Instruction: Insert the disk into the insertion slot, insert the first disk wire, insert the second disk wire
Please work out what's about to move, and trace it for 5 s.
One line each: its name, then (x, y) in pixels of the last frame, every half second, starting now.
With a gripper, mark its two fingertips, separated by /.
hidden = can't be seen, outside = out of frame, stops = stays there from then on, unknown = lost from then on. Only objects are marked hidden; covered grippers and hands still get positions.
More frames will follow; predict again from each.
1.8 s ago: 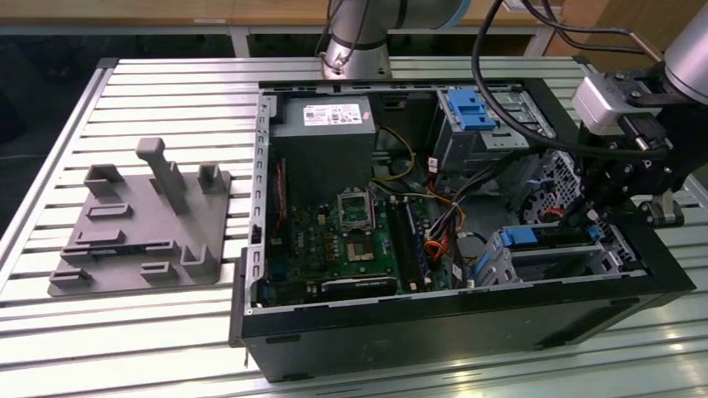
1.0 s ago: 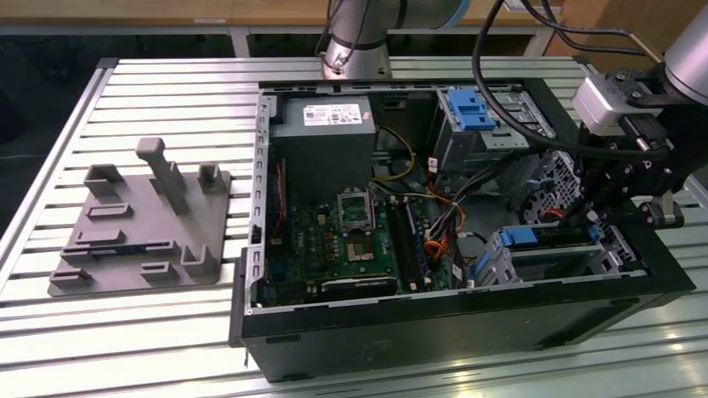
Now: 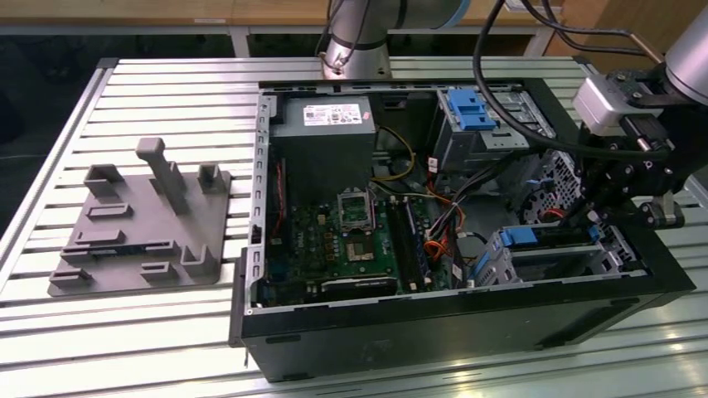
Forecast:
gripper: (575, 218)/(577, 223) (574, 218)/(577, 223) (574, 219)/(577, 224) (573, 220)/(576, 225) (572, 221)/(575, 226) (571, 223)/(574, 228) (570, 224)/(573, 230) (568, 216)/(578, 235) (572, 210)/(583, 229) (575, 197)/(586, 217) (575, 185)/(587, 204)

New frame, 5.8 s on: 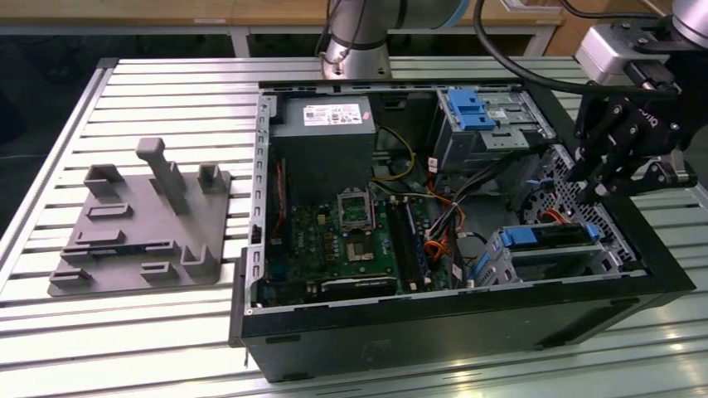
gripper: (573, 181)/(585, 200) (573, 181)/(584, 199) (573, 180)/(584, 199) (572, 180)/(583, 198) (572, 179)/(583, 197) (573, 181)/(584, 199) (574, 183)/(586, 200) (575, 185)/(589, 200) (574, 183)/(588, 197) (567, 177)/(581, 190) (555, 171)/(569, 182)

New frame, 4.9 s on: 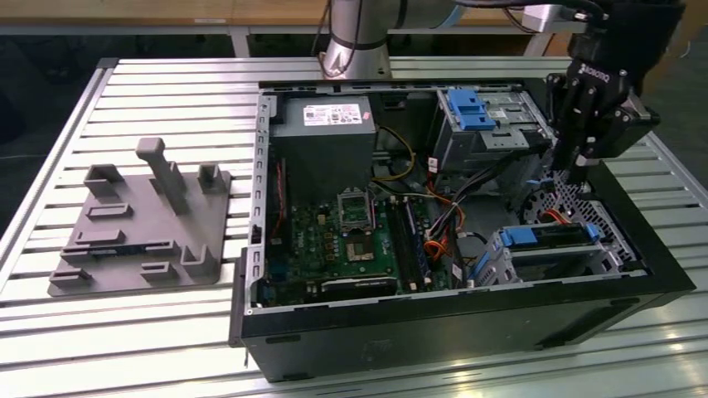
gripper: (557, 171)/(570, 182) (552, 174)/(566, 185) (543, 175)/(557, 184) (536, 175)/(550, 184) (538, 178)/(553, 186) (536, 178)/(551, 185) (539, 180)/(549, 185) (539, 183)/(549, 187) (540, 183)/(550, 188) (536, 181)/(554, 189) (538, 182)/(556, 190)

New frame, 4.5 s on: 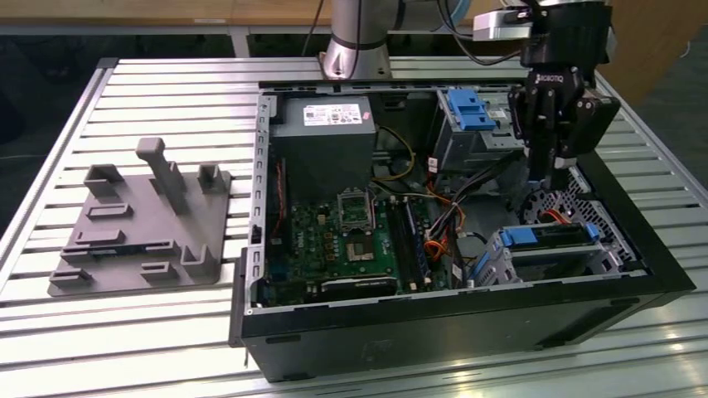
gripper: (536, 181)/(554, 189) (538, 182)/(556, 190) (539, 184)/(557, 192) (539, 184)/(557, 192) (542, 186)/(553, 191) (543, 187)/(552, 191) (543, 187)/(552, 191) (545, 188)/(550, 191) stops

